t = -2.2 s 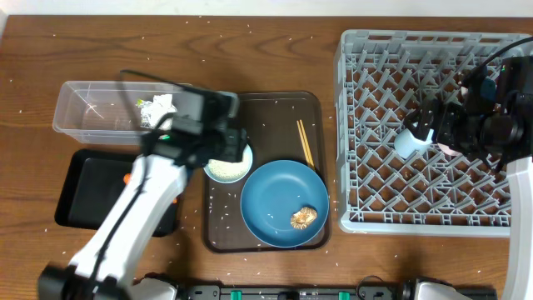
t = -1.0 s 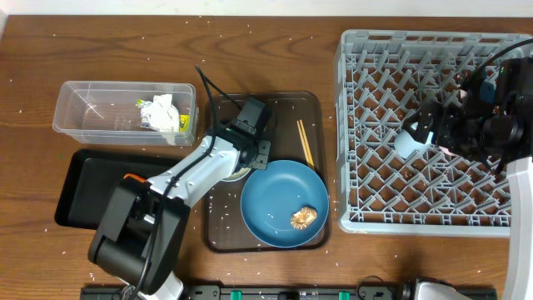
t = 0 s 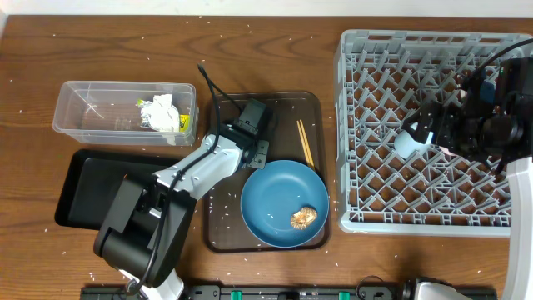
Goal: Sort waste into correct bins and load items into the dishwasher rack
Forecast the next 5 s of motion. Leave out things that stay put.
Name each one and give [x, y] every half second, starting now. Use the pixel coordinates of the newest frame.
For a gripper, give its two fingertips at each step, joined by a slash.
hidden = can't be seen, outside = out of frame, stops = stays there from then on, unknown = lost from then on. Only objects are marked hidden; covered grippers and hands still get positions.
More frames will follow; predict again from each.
small light blue bowl: hidden hidden hidden [134, 158] [104, 166] [93, 178] [93, 180] [92, 181] [93, 178] [133, 163] [225, 132]
white rice: hidden hidden hidden [131, 164] [105, 183] [108, 208] stops
robot's left gripper: [249, 153]/[251, 154] [253, 142]/[254, 142] [222, 133]/[223, 133] [134, 133]/[134, 132] [101, 152]/[101, 151] [88, 171]/[88, 171] [87, 172]/[87, 172] [85, 171]/[85, 171] [88, 171]/[88, 170] [108, 154]/[107, 154] [225, 111]/[225, 112]
robot's right gripper: [407, 124]/[444, 138] [406, 125]/[444, 138] [406, 125]/[444, 139] [406, 126]/[444, 139] [406, 127]/[444, 141] [406, 127]/[444, 141] [406, 127]/[444, 141] [405, 128]/[443, 142] [405, 127]/[443, 141] [405, 127]/[444, 141] [438, 118]/[475, 141]

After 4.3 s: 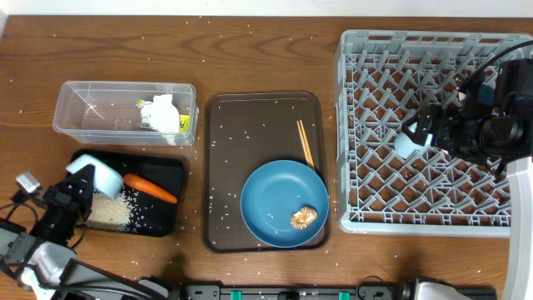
small light blue bowl: [96, 176] [188, 145] [280, 114] [372, 83] [375, 96] [378, 109] [374, 112] [366, 109] [361, 107] [368, 113] [369, 121]
robot's left gripper: [92, 166]/[92, 165] [161, 118]/[161, 119] [310, 104]/[310, 105] [380, 78]/[380, 78] [387, 95]/[388, 95] [389, 101]/[390, 99] [367, 94]/[372, 90] [353, 100]/[359, 97] [364, 110]/[369, 107] [378, 121]/[382, 120] [363, 117]/[370, 114]
robot's right gripper: [405, 127]/[443, 141] [408, 123]/[446, 137] [471, 120]/[503, 151] [468, 123]/[500, 154] stops

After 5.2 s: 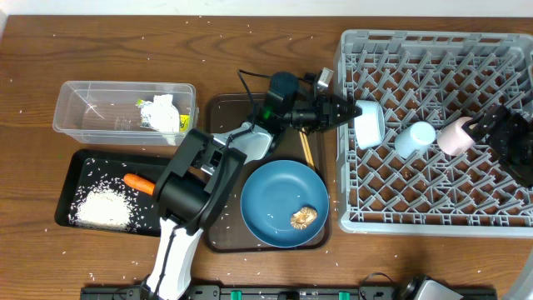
large blue plate: [284, 203] [284, 203] [284, 203] [284, 203] [284, 203] [281, 202] [280, 199] [252, 184] [157, 175] [95, 177] [75, 170]
brown mushroom scrap: [303, 217] [303, 217] [303, 217] [303, 217] [303, 217] [300, 216] [300, 213] [274, 195] [181, 178] [123, 190] hidden
robot's left gripper: [354, 116]/[362, 112] [306, 115]/[317, 108] [232, 137]/[271, 138] [229, 186]/[258, 190] [229, 195]/[255, 199] [237, 192]/[245, 194] [246, 191]/[247, 191] [218, 184]/[219, 184] [109, 192]/[110, 192] [54, 199]/[55, 199] [42, 180]/[43, 180]
robot's right gripper: [467, 126]/[500, 158] [467, 127]/[500, 159] [465, 128]/[499, 160] [456, 128]/[491, 156] [430, 129]/[470, 147] [427, 129]/[466, 145] [427, 129]/[466, 146] [427, 129]/[466, 145] [427, 127]/[467, 144] [429, 120]/[470, 137] [429, 117]/[471, 134]

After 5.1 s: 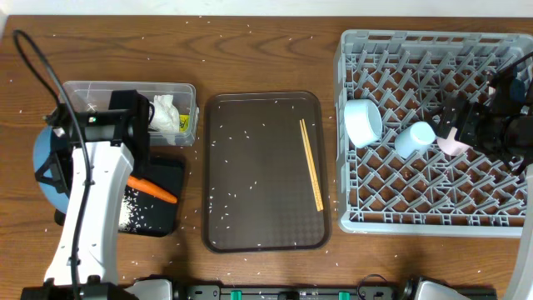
large blue plate: [73, 169] [75, 167] [143, 142] [209, 123] [274, 105] [315, 96] [317, 100] [318, 103] [332, 112] [392, 101] [478, 73]
brown mushroom scrap: hidden [151, 197] [152, 218] stops
robot's left gripper: [42, 177]/[43, 177] [45, 172]/[46, 172] [111, 133]/[112, 133] [228, 80]/[229, 80] [255, 87]/[256, 88] [267, 93]/[268, 93] [269, 93]/[273, 93] [267, 92]/[279, 92] [266, 92]/[282, 93] [262, 91]/[281, 92] [255, 103]/[273, 105]
robot's right gripper: [429, 117]/[471, 133] [429, 119]/[470, 136] [427, 119]/[468, 135] [391, 112]/[415, 113] [338, 126]/[357, 104] [336, 103]/[363, 89] [336, 96]/[348, 90] [342, 95]/[349, 92] [354, 97]/[358, 95] [434, 92]/[438, 92] outside

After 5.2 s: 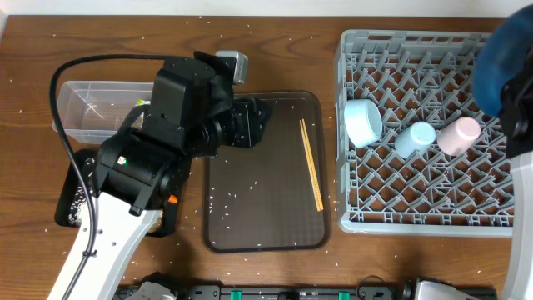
large blue plate: [512, 60] hidden hidden [503, 65] [498, 65] stops
wooden chopstick: [309, 166] [309, 166] [309, 166] [309, 166] [309, 166] [309, 166] [309, 166] [309, 166] [309, 166] [305, 156] [301, 146]
robot's left gripper: [254, 107]/[272, 109] [251, 115]/[270, 118] [251, 116]/[270, 118] [249, 122]/[268, 125] [243, 129]/[265, 132] [205, 123]/[231, 126] [160, 151]/[201, 152] [145, 165]/[200, 166] stops
robot's right gripper: outside outside outside [501, 45]/[526, 23] [440, 26]/[462, 2] [356, 48]/[390, 19] [293, 129]/[315, 121] [293, 157]/[312, 155] [295, 170]/[310, 168] [292, 169]/[292, 169] [292, 151]/[292, 151]

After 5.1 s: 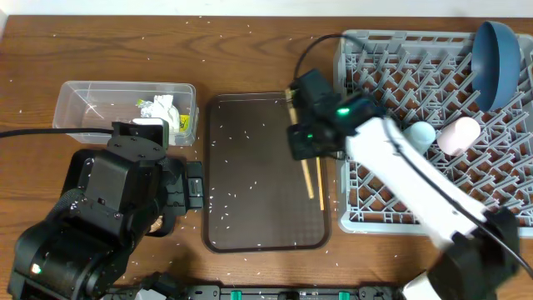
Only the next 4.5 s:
wooden chopstick: [300, 144] [421, 137] [461, 135] [443, 145] [432, 151] stops
wooden chopstick: [318, 164] [318, 164] [318, 164] [318, 164] [318, 164] [318, 164] [318, 164] [315, 164] [311, 158] [311, 144]
robot's right gripper: [303, 147]/[303, 147] [424, 133]/[424, 133] [464, 127]/[464, 127] [454, 134]/[464, 134] [386, 126]/[399, 124] [299, 154]/[311, 151] [303, 166]/[315, 164] [309, 162]/[320, 161] [312, 165]/[312, 165] [325, 123]/[325, 123]

